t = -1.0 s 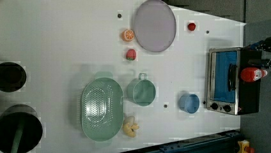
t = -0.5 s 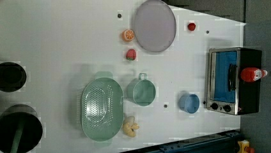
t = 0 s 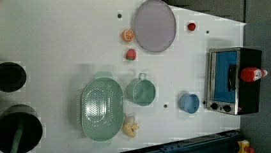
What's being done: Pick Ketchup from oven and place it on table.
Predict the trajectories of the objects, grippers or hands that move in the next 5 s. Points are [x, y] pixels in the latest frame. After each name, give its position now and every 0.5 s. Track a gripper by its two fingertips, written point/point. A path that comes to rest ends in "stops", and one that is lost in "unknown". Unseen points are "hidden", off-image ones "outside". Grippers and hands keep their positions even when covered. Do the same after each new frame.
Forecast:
red ketchup bottle: [253, 74] [253, 74] [253, 75] [252, 74] [252, 72] hidden hidden hidden [212, 73] [201, 74] [187, 76]
black robot gripper: outside outside outside [258, 65]/[257, 85] [253, 63]/[253, 82] outside outside outside [205, 65]/[219, 79] [194, 67]/[207, 80] [180, 69]/[191, 81]

